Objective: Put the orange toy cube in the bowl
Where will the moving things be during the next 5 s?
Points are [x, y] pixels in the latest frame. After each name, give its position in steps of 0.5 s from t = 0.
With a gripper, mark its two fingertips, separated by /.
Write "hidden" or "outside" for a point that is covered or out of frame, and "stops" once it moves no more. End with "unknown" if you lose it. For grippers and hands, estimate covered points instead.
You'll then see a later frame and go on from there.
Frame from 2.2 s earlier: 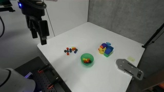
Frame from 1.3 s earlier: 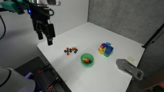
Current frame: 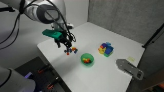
orange toy cube: [68, 54] [68, 54] [68, 54] [68, 54] [68, 54] [68, 54] [68, 54] [68, 54] [68, 54] [70, 53] [74, 50]
gripper: [68, 51]/[60, 48] [69, 53]/[61, 51] [69, 55]/[62, 53] [69, 55]/[63, 52] [71, 55]/[65, 53] [71, 54]/[65, 53] [71, 54]/[65, 54] [72, 53]/[66, 54] [71, 54]/[68, 54] [71, 53]/[69, 53] [75, 50]/[73, 50]

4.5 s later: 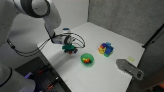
orange toy cube: [70, 53] [74, 50] [81, 50] [86, 53] [87, 56] [87, 59] stops
gripper: [72, 53]/[70, 53] [76, 50]/[74, 50] [83, 49]/[81, 49] [88, 53]/[86, 52] [89, 57]/[87, 56] [89, 60]/[87, 59] [89, 60]/[86, 58] [92, 57]/[86, 53] [90, 51]/[84, 47] [84, 47]/[78, 43] [80, 37]/[73, 33]

